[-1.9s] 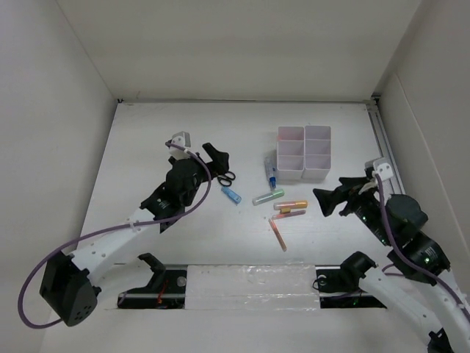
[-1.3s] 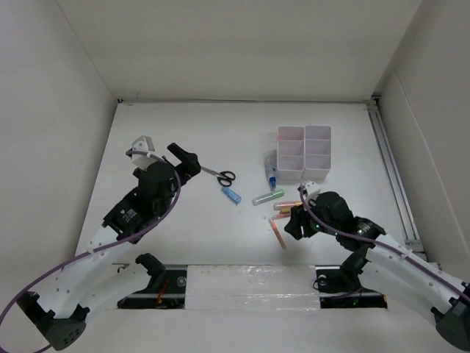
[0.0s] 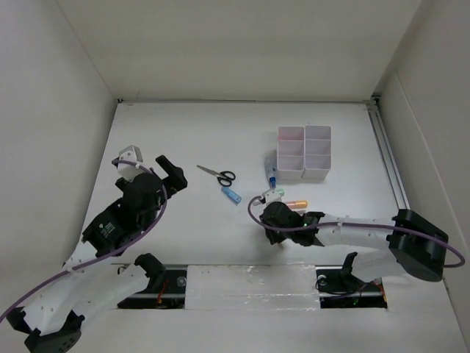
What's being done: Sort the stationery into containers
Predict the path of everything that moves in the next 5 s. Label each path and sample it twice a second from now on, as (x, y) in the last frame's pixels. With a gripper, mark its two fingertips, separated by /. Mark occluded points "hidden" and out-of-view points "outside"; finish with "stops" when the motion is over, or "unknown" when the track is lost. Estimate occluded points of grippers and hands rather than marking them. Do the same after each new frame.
thin orange pen: (275, 234) (264, 241) (276, 175) (285, 123) (284, 118) (285, 121) (287, 125) hidden hidden hidden hidden
robot's right gripper: (267, 236)/(273, 232) (258, 235)/(258, 234) (270, 168)/(270, 168) (281, 109)/(281, 109) (280, 114)/(280, 114) (282, 119)/(283, 119) (284, 122)/(285, 119) (281, 130)/(286, 118) (284, 132)/(304, 124) (290, 201)/(305, 205) (306, 207)/(313, 213)

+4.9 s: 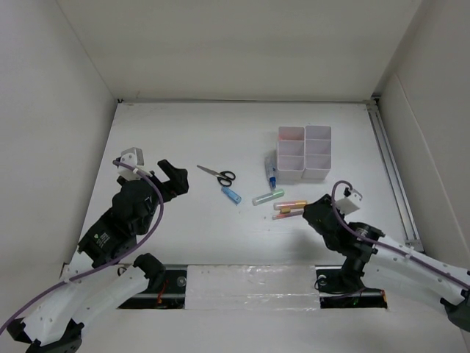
thin pink and purple pen: (289, 215) (289, 215) (289, 215) (289, 215) (289, 215) (289, 215) (289, 214) (287, 213) (287, 213) (293, 215) (313, 156)
robot's left gripper: (158, 178)/(185, 170) (154, 179)/(180, 170) (151, 180)/(177, 170) (151, 180)/(176, 171) (150, 181)/(176, 172) stops
robot's right gripper: (306, 206)/(314, 211) (300, 210)/(307, 216) (291, 208)/(297, 214) (291, 211)/(296, 217) (295, 213)/(299, 219) (298, 214)/(303, 221) (298, 209)/(303, 216) (294, 207)/(298, 212) (294, 210)/(294, 210) (300, 211)/(301, 211) (313, 151)/(314, 151)

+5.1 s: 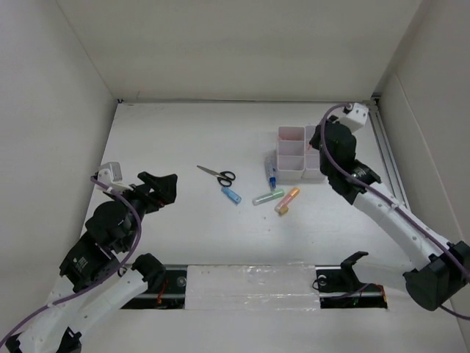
thin pink and purple pen: (318, 139) (292, 109) (288, 113) (285, 122) (286, 125) hidden hidden hidden hidden hidden hidden
robot's left gripper: (150, 182)/(175, 174) (153, 182)/(179, 174) (157, 182)/(184, 174) (160, 181)/(186, 174) (161, 180)/(187, 174) stops
robot's right gripper: (320, 126)/(321, 127) (290, 100)/(291, 100) (282, 106)/(282, 105) (280, 115)/(280, 115) (280, 116)/(281, 116) (277, 125)/(283, 117) (276, 122)/(297, 106) (264, 167)/(288, 162) (287, 206)/(302, 211) (283, 206)/(295, 211) (283, 207)/(286, 209)

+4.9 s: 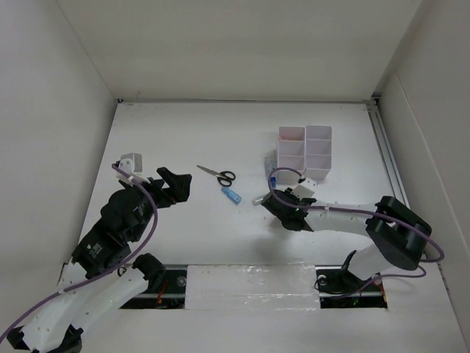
robot's right gripper: (282, 206)/(288, 209) (284, 202)/(286, 203) (324, 126)/(327, 127) (322, 123)/(325, 123) (322, 131)/(324, 131) (321, 131)/(323, 132) (324, 131)/(326, 132) (324, 131)/(326, 131) (323, 132)/(326, 132) (319, 132)/(329, 134) (312, 125)/(332, 128)

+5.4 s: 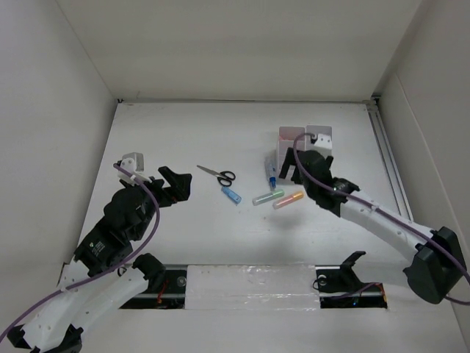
thick orange highlighter: (289, 199) (289, 199) (289, 199) (289, 199) (289, 199) (289, 199) (303, 184) (324, 160) (331, 129) (321, 125) (317, 128)
robot's left gripper: (163, 179)/(190, 174) (161, 179)/(187, 175) (160, 180)/(185, 176) (159, 180)/(184, 176) (158, 180)/(183, 177) (156, 181)/(181, 177) (154, 181)/(179, 177) (156, 180)/(181, 176) (160, 180)/(185, 176) stops
robot's right gripper: (285, 165)/(309, 170) (282, 200)/(301, 210) (286, 195)/(301, 207) (288, 191)/(301, 205) (289, 193)/(297, 202) (290, 197)/(293, 201) (290, 202)/(294, 206) (316, 165)/(321, 167) (325, 120)/(331, 119) (316, 122)/(320, 119) (311, 125)/(315, 122)

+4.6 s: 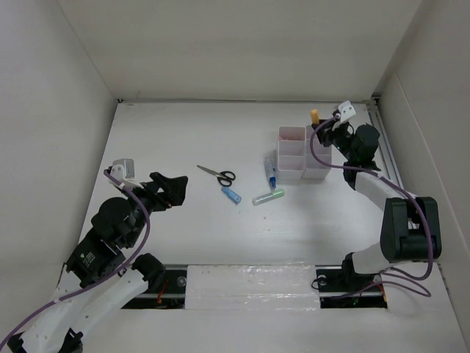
thick orange highlighter: (318, 126) (317, 129) (317, 131) (321, 134) (321, 134) (322, 135) (322, 136) (322, 136) hidden (318, 149) (318, 150)
robot's right gripper: (313, 123)/(318, 120) (311, 127)/(315, 125) (312, 129)/(317, 127) (315, 132)/(319, 130) (316, 133)/(320, 131) (316, 133)/(321, 131) (316, 133)/(321, 131) (316, 134)/(321, 132) (314, 135)/(322, 132) (315, 133)/(326, 128) (279, 157)/(304, 155)

